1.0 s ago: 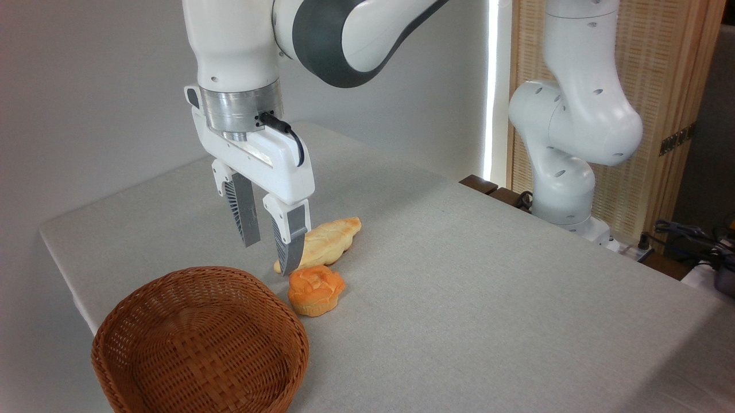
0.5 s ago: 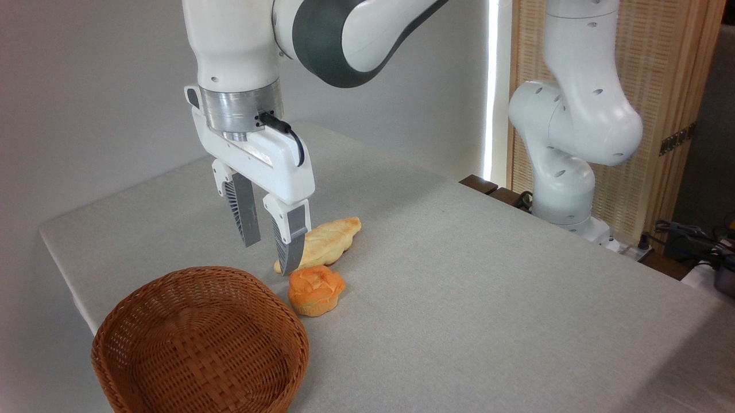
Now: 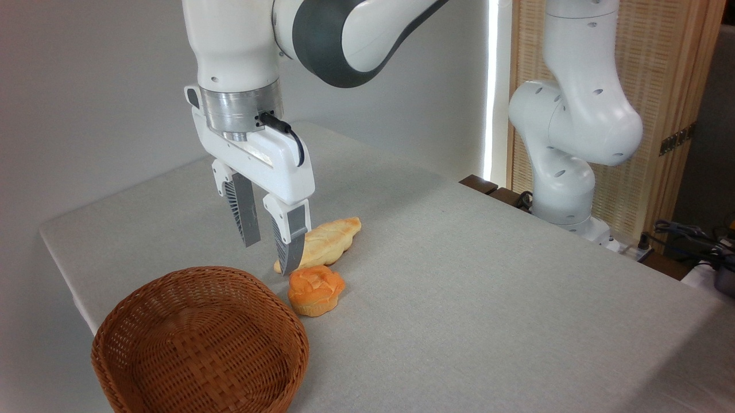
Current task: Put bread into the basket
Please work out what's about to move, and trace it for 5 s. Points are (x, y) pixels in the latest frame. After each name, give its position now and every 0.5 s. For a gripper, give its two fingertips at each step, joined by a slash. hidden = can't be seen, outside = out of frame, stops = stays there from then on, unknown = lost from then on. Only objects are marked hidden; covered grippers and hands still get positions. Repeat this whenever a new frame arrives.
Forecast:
round orange bread bun: (316, 290) (316, 290) (316, 290) (316, 290) (316, 290) (316, 290) (315, 290) (314, 287) (311, 283) (306, 276) (282, 285)
robot gripper: (252, 243)/(287, 273) (252, 243)/(287, 273) (252, 243)/(287, 273) (253, 244)/(288, 273) (261, 246)/(295, 274) (285, 263)/(317, 292) (295, 281)/(323, 309) (296, 285)/(321, 310) (294, 284)/(317, 306) (290, 275)/(310, 294) (267, 274)/(288, 296)

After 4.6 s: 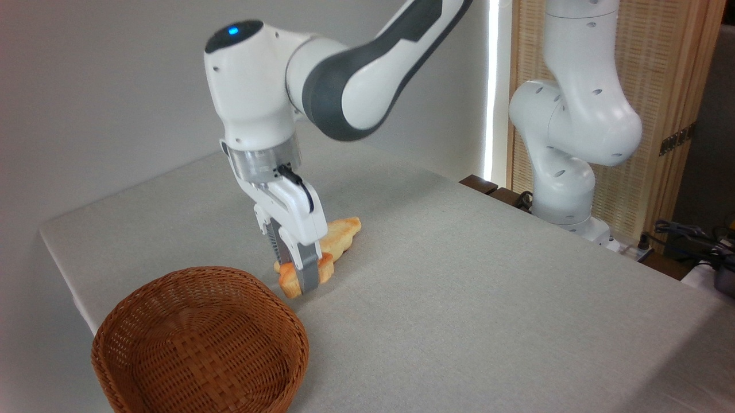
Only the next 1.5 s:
round orange bread bun: (305, 274) (276, 288) (246, 302) (222, 313)
robot gripper: (289, 273)/(309, 291) (261, 275)/(282, 298) (233, 276)/(256, 304) (210, 278)/(234, 309)

